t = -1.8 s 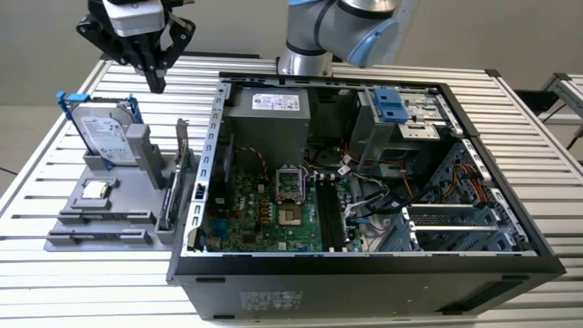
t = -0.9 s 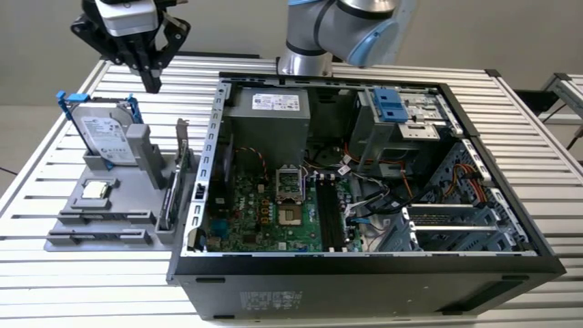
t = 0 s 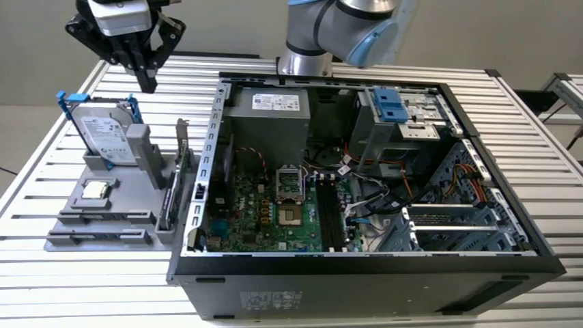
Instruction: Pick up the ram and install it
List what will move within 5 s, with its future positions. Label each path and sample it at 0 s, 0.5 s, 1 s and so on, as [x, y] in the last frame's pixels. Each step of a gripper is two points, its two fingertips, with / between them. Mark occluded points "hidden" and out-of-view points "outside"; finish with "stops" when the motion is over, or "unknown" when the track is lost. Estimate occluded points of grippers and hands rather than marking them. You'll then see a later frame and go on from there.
gripper: [151, 89]/[151, 89] [146, 89]/[146, 89] [141, 89]/[141, 89] [137, 88]/[137, 88] [133, 88]/[133, 88] [129, 88]/[129, 88] [125, 88]/[125, 88] [122, 88]/[122, 88] [118, 88]/[118, 88] [114, 88]/[114, 88] [111, 88]/[111, 88]

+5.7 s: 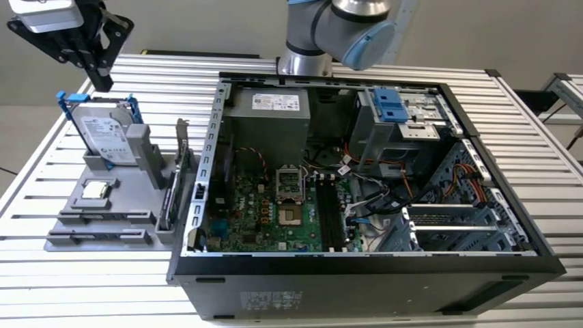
gripper: [106, 88]/[106, 88] [102, 88]/[102, 88] [99, 87]/[99, 87] [96, 87]/[96, 87] [91, 87]/[91, 87] [85, 87]/[85, 87] [80, 87]/[80, 87] [77, 87]/[77, 87] [74, 87]/[74, 87] stops

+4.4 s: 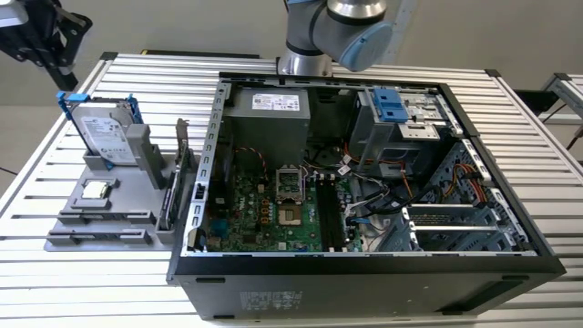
gripper: [71, 87]/[71, 87] [71, 87]/[71, 87] [70, 88]/[70, 88] [69, 90]/[69, 90] [67, 92]/[67, 92] [65, 94]/[65, 94] [62, 97]/[62, 97] [60, 99]/[60, 99] [57, 101]/[57, 101] [54, 104]/[54, 104] [51, 106]/[51, 106]

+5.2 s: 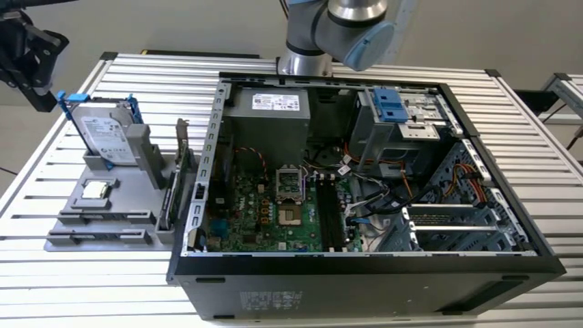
gripper: [50, 107]/[50, 107] [48, 110]/[48, 110] [46, 112]/[46, 112] [44, 114]/[44, 114] [42, 116]/[42, 116] [40, 119]/[40, 119] [38, 122]/[38, 122] [36, 124]/[36, 124] [34, 126]/[34, 126] [33, 127]/[33, 127] [31, 129]/[31, 129]

